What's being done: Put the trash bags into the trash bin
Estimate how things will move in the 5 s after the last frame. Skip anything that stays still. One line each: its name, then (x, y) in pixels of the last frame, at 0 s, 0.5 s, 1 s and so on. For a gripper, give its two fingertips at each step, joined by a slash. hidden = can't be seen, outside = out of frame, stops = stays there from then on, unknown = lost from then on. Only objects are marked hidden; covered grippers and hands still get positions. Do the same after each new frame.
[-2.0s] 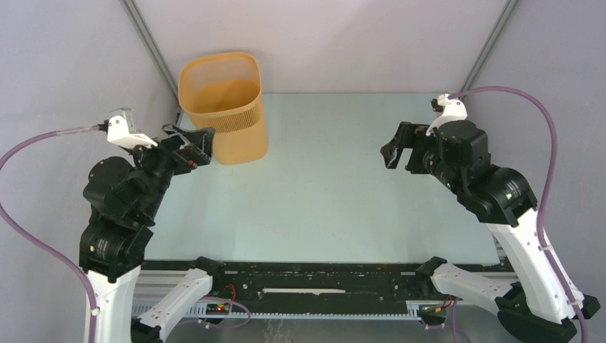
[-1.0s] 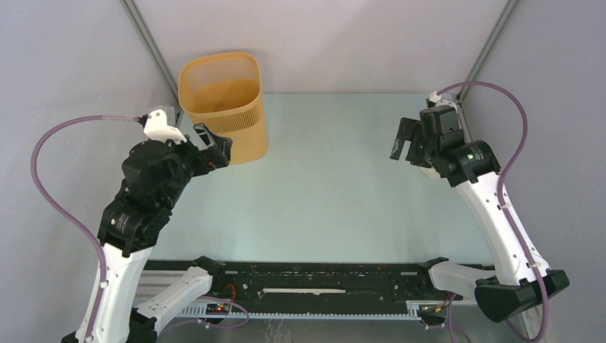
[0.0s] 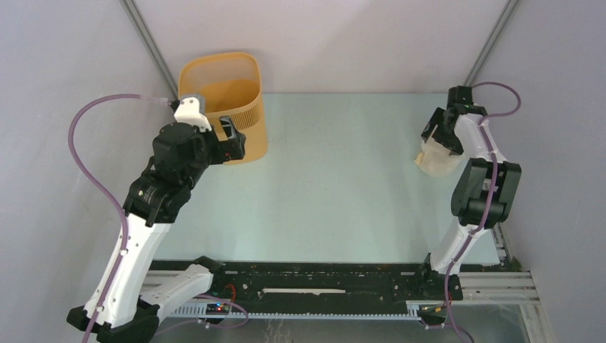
translucent trash bag with yellow rim: (437, 158) (436, 155) (438, 156) (394, 152) (338, 184) (320, 197) (322, 197) (318, 194) (308, 185) (305, 184) (300, 182)
robot's left gripper: (212, 139)/(243, 135) (218, 135)/(250, 134) (220, 135)/(251, 134) (234, 139)/(262, 134) (251, 172)/(272, 162) (274, 196)/(294, 185) (297, 196)/(308, 189) (289, 184)/(289, 184) (272, 179)/(272, 179) (277, 178)/(277, 178) (277, 171)/(277, 171)
robot's right gripper: (427, 142)/(449, 153) (424, 142)/(448, 147) (424, 152)/(433, 153) (383, 156)/(383, 156) (319, 190)/(319, 190) (326, 198)/(326, 198) (327, 200)/(327, 200) (339, 197)/(340, 197) (354, 192)/(355, 194) (332, 200)/(346, 198) (286, 216)/(307, 199)

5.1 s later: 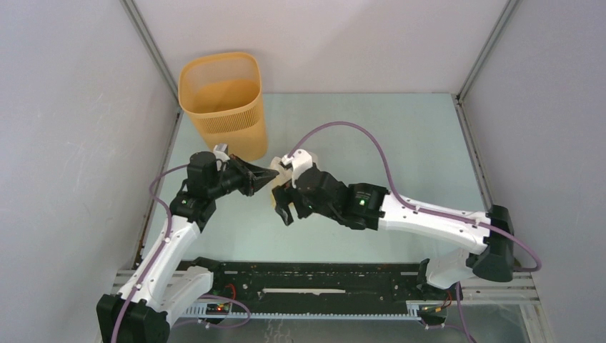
translucent trash bag with yellow rim: (299, 181) (297, 179) (299, 178) (313, 179) (324, 184) stops
robot's left gripper: (278, 172)/(278, 172) (278, 167)/(278, 167) (278, 166)/(278, 166) (273, 175)/(273, 175) (269, 180)/(278, 171) (275, 206)/(291, 193) (287, 188)/(287, 188) stops
robot's right gripper: (278, 207)/(300, 192) (281, 191)/(299, 181) (299, 177)/(301, 177) (375, 160)/(375, 160) (368, 165)/(368, 165) (372, 161)/(372, 161) (374, 163)/(374, 163) (361, 170)/(375, 173) (358, 177)/(368, 179) (360, 170)/(371, 172) (361, 179)/(367, 180)

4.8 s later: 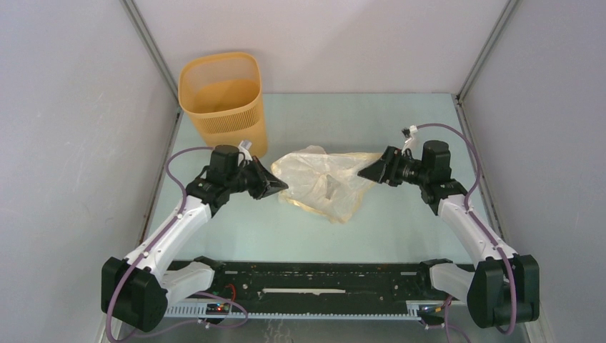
translucent trash bag with yellow rim: (325, 181) (327, 185) (325, 184) (346, 85) (339, 166) (323, 103) (324, 175) (310, 158) (326, 173) (328, 177) (323, 169)
robot's left gripper: (287, 186)/(287, 186) (277, 188)/(277, 188) (278, 192)/(278, 192) (290, 91)/(290, 91) (285, 188)/(285, 188) (260, 90)/(260, 90) (267, 181)/(267, 181) (273, 136)/(273, 136) (324, 162)/(324, 162) (334, 154)/(334, 154) (345, 154)/(345, 154)
robot's right gripper: (359, 173)/(368, 175) (372, 180)/(372, 180) (371, 193)/(371, 193) (380, 116)/(380, 116) (367, 206)/(367, 206) (390, 110)/(390, 110) (360, 192)/(360, 192) (356, 164)/(356, 164) (325, 170)/(329, 169) (319, 176)/(336, 171) (312, 174)/(334, 171)

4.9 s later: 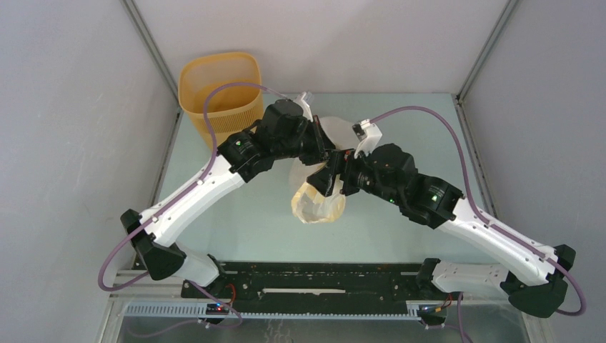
translucent trash bag with yellow rim: (322, 171) (329, 162) (355, 159) (376, 166) (381, 173) (379, 171) (382, 166) (384, 169) (396, 170) (409, 176) (398, 146)
orange plastic trash bin: (224, 106) (224, 106) (224, 106) (224, 106) (224, 106) (224, 106) (225, 106) (246, 105) (276, 131) (291, 154) (295, 157)
robot's left gripper: (342, 155)/(342, 155) (348, 151)/(348, 151) (316, 144)/(338, 135) (223, 139)/(249, 126) (213, 143)/(226, 117) (217, 135)/(226, 108) (220, 126)/(223, 110) (218, 122)/(218, 122) (229, 141)/(229, 141) (243, 156)/(243, 156) (247, 155)/(261, 148)
robot's right gripper: (309, 178)/(331, 173) (326, 166)/(335, 165) (346, 165)/(346, 165) (393, 157)/(393, 157) (396, 168)/(396, 168) (400, 166)/(400, 166) (399, 160)/(399, 160) (400, 163)/(400, 163) (409, 159)/(409, 159) (422, 163)/(422, 163) (435, 149)/(435, 149)

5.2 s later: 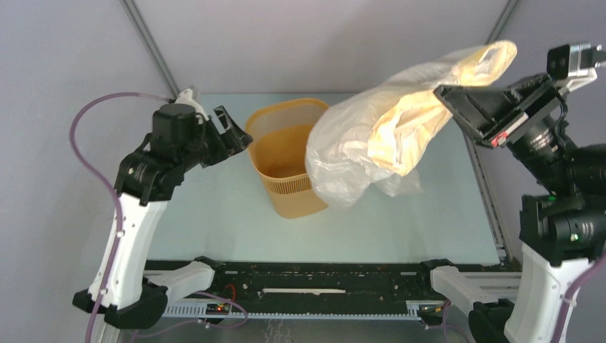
translucent trash bag with yellow rim: (390, 130) (330, 117) (277, 115) (292, 98) (271, 83) (298, 100) (328, 107) (325, 110) (316, 118) (299, 129) (289, 144)
robot's left gripper: (227, 148)/(250, 137) (203, 166)/(226, 150) (196, 177)/(219, 160) (199, 175)/(223, 158) (196, 175)/(220, 158) (188, 177)/(215, 162) (239, 142)/(260, 138) (287, 142)/(305, 140) (279, 145)/(299, 143) (235, 160)/(258, 157) (274, 132)/(292, 125)
robot's right gripper: (435, 83)/(435, 83) (340, 8)/(340, 8) (381, 23)/(381, 23) outside outside (385, 41)/(385, 41) (387, 55)/(387, 55) (369, 62)/(369, 62) (349, 74)/(349, 74) (305, 103)/(305, 103) (291, 132)/(291, 132)

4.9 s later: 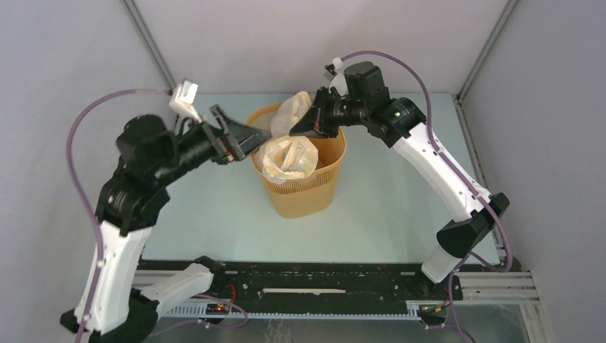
translucent trash bag with yellow rim: (289, 145) (289, 142) (292, 138) (291, 137) (291, 137) (288, 142) (289, 152) (288, 152) (288, 150) (290, 155) (292, 158)
robot's left gripper: (254, 136)/(272, 132) (270, 131)/(287, 126) (275, 140)/(292, 136) (277, 136)/(277, 136) (273, 139)/(273, 139) (245, 149)/(245, 149) (247, 164)/(248, 162) (250, 183)/(256, 166) (258, 179)/(259, 175) (257, 182)/(258, 178) (261, 186)/(261, 186)
robot's right gripper: (292, 132)/(292, 132) (294, 130)/(294, 130) (300, 123)/(300, 123) (300, 124)/(310, 129) (304, 128)/(310, 131) (344, 141)/(344, 141) (347, 162)/(347, 162) (343, 160)/(343, 160) (343, 151)/(343, 151) (348, 153)/(348, 153) (351, 158)/(351, 158)

